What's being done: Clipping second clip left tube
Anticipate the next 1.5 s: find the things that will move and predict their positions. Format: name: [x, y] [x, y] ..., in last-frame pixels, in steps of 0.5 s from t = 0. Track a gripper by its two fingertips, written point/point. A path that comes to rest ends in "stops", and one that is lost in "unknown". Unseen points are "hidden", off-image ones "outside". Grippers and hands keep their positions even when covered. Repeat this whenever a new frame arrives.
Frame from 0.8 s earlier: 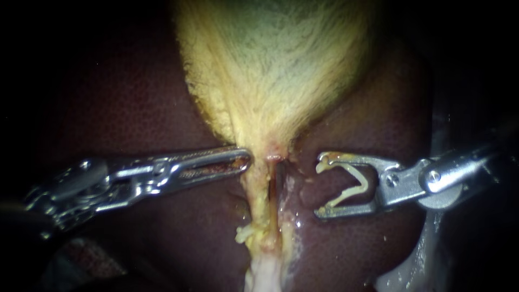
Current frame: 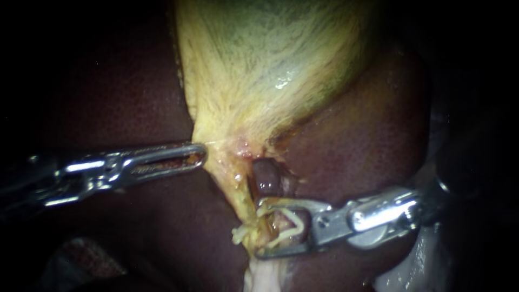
white surgical clip: [281, 228] [262, 221] [257, 217] [242, 227]
left gripper: [205, 151]/[205, 158] [206, 154]/[206, 161] [211, 157]/[211, 165] [218, 157]/[218, 165]
right gripper: [260, 203]/[256, 254] [242, 197]/[239, 246] [242, 195]/[234, 239] [222, 207]/[218, 251]

